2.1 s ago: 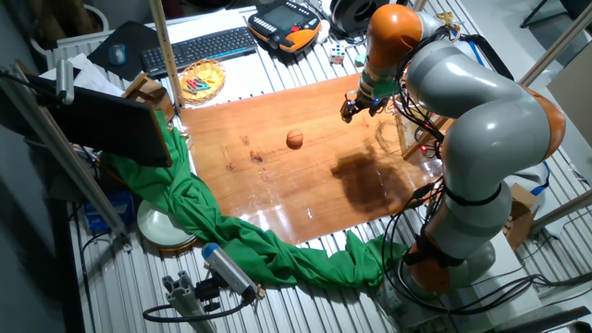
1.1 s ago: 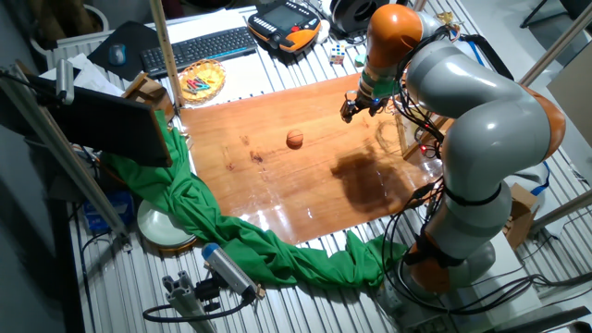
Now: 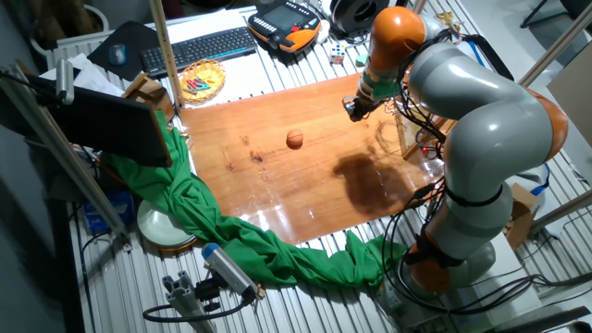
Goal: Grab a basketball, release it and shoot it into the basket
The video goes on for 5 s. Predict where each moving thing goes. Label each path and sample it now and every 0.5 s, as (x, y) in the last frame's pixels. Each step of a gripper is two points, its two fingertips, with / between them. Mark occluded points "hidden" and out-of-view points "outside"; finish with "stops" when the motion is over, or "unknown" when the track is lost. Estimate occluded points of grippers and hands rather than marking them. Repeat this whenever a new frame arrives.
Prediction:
gripper: (353, 119)/(357, 118) (346, 119)/(346, 119) (336, 124)/(336, 124) (329, 127)/(329, 127) (320, 134)/(320, 134) (317, 136)/(317, 136) (315, 137)/(315, 137) (315, 138)/(315, 138) (315, 138)/(315, 138) (312, 137)/(312, 137) (305, 136)/(305, 135)

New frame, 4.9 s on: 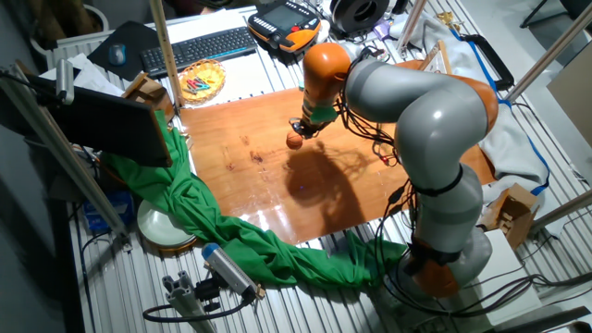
small orange basketball: (294, 139) (294, 139) (294, 139) (294, 139) (294, 139) (294, 139) (294, 139) (294, 139) (295, 138) (296, 134) (302, 127)
gripper: (306, 136)/(306, 136) (297, 136)/(304, 134) (290, 136)/(307, 132) (286, 136)/(306, 132) (284, 137)/(305, 133) (284, 137)/(305, 133) (283, 138)/(304, 134) (283, 139)/(303, 134) (284, 139)/(301, 135) (287, 137)/(300, 133) (294, 128)/(308, 126)

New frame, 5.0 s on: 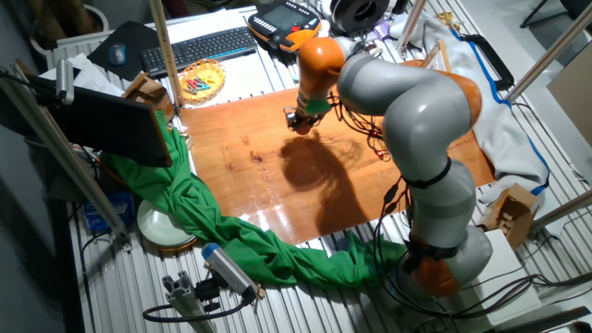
small orange basketball: (302, 127) (317, 118) (329, 112) (332, 111) (332, 111) (335, 109) (344, 103) (364, 93) (377, 92) stops
gripper: (294, 128)/(308, 126) (308, 119)/(323, 117) (320, 112)/(335, 111) (323, 112)/(338, 112) (323, 112)/(338, 112) (323, 112)/(338, 111) (334, 105)/(350, 104) (352, 96)/(368, 95) (367, 93)/(383, 93) stops

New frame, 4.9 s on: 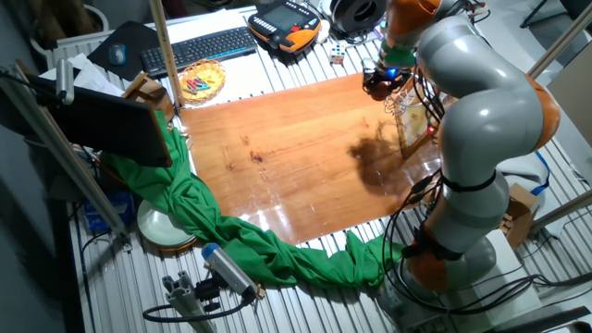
small orange basketball: (379, 92) (378, 92) (381, 90) (397, 82) (405, 82) (407, 82) (407, 82) (408, 82) (406, 88) (404, 96) (404, 108)
gripper: (369, 92)/(385, 93) (368, 92)/(385, 93) (372, 91)/(388, 92) (387, 83)/(404, 83) (397, 84)/(413, 84) stops

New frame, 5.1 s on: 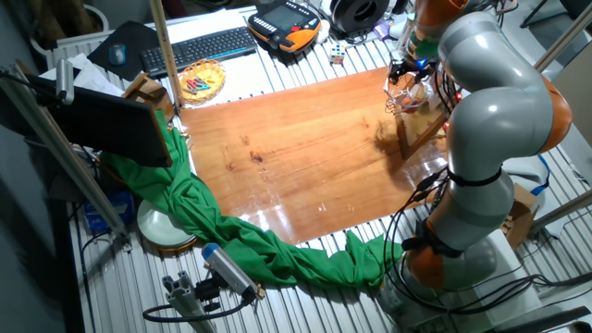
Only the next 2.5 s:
small orange basketball: (404, 110) (305, 121) (201, 120) (186, 126) (201, 134) (209, 140)
gripper: (394, 82)/(415, 82) (391, 83)/(411, 82) (389, 83)/(407, 83) (389, 86)/(395, 86) (387, 88)/(387, 88) (378, 95)/(378, 95)

